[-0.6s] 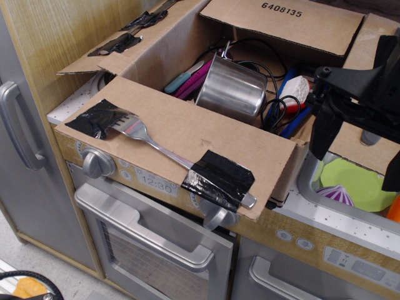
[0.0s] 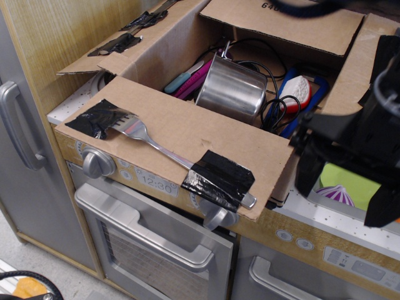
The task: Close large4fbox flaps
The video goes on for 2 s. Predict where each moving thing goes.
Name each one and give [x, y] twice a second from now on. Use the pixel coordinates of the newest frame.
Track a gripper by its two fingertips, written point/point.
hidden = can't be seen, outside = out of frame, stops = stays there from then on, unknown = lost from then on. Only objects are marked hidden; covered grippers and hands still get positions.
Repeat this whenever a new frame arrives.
cardboard box flap with taped fork: [178, 141] [178, 141] [174, 135] [174, 107] [199, 68]
black robot gripper: [304, 196]/[369, 226] [284, 235]/[343, 264] [262, 233]/[312, 265] [246, 188]/[288, 228] [263, 102]/[292, 153]

